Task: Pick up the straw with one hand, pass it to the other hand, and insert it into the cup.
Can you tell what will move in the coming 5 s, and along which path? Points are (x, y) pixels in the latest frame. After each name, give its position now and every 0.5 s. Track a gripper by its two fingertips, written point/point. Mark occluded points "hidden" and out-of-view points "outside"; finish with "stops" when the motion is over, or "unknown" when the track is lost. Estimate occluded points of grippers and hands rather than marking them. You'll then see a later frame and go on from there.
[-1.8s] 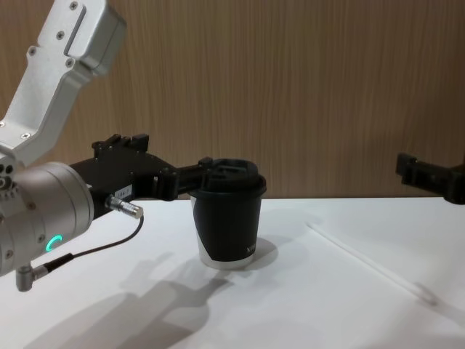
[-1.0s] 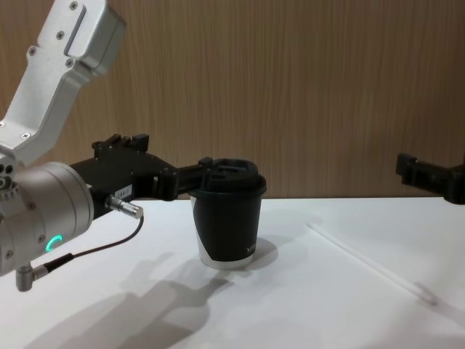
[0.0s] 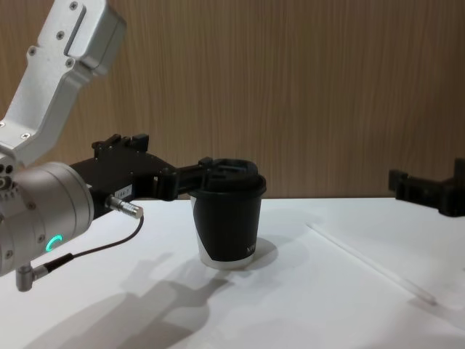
white straw: (371, 263) (371, 263) (371, 263) (371, 263) (370, 263) (369, 263) (368, 263) (362, 226) (357, 188) (349, 140) (314, 66)
right gripper: (394, 182)/(460, 169) (392, 221)/(454, 207) (390, 249)/(449, 233) (389, 265)/(445, 247) (390, 271)/(436, 255) (392, 273)/(423, 262) (394, 276)/(411, 269) (393, 242)/(407, 237) (391, 209)/(404, 205) (387, 165)/(398, 162) (349, 97)/(358, 94)

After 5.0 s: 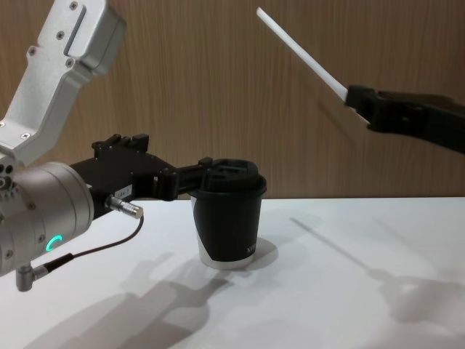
white straw: (314, 66) (292, 58) (283, 54) stops
left gripper: (208, 171)/(142, 143) (208, 169)/(144, 143) (215, 145)/(151, 127) (225, 88)/(164, 90) (234, 37)/(183, 64) (246, 5)/(206, 50) (256, 1)/(225, 51) (264, 0)/(239, 52) (270, 0)/(249, 51) (270, 4)/(255, 42) (269, 10)/(260, 30)
right gripper: (349, 97)/(358, 94) (318, 85)/(328, 81) (306, 79)/(315, 76) (303, 77)/(312, 74) stops

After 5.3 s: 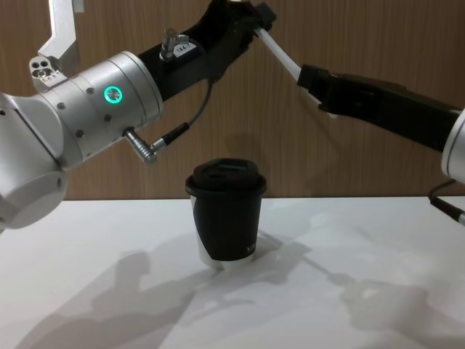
white straw: (280, 53) (277, 59) (271, 65) (263, 70) (248, 75) (224, 76) (215, 81) (212, 87) (214, 90) (215, 97) (214, 120)
left gripper: (269, 13)/(262, 23) (263, 13)/(256, 23) (259, 14)/(251, 23) (257, 17)/(246, 23) (250, 20)/(236, 24) (234, 26)/(219, 29) (227, 37)/(211, 40) (224, 48)/(208, 50) (226, 52)/(211, 54) (228, 58)/(211, 60) (231, 73)/(203, 73)
right gripper: (302, 77)/(311, 74) (294, 75)/(314, 75) (285, 73)/(320, 75) (273, 72)/(330, 77) stops

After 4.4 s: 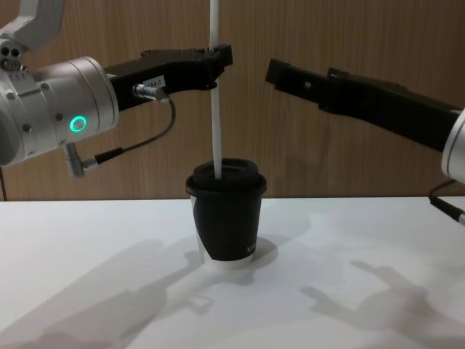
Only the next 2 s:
white straw: (215, 92) (214, 115) (213, 139) (212, 157) (213, 158)
left gripper: (227, 55)/(212, 57) (230, 70)/(204, 70) (233, 85)/(197, 83) (233, 101)/(186, 97) (226, 117)/(169, 113)
right gripper: (271, 71)/(332, 77) (271, 72)/(332, 77) (271, 72)/(332, 78) (271, 74)/(333, 80) (274, 83)/(335, 89)

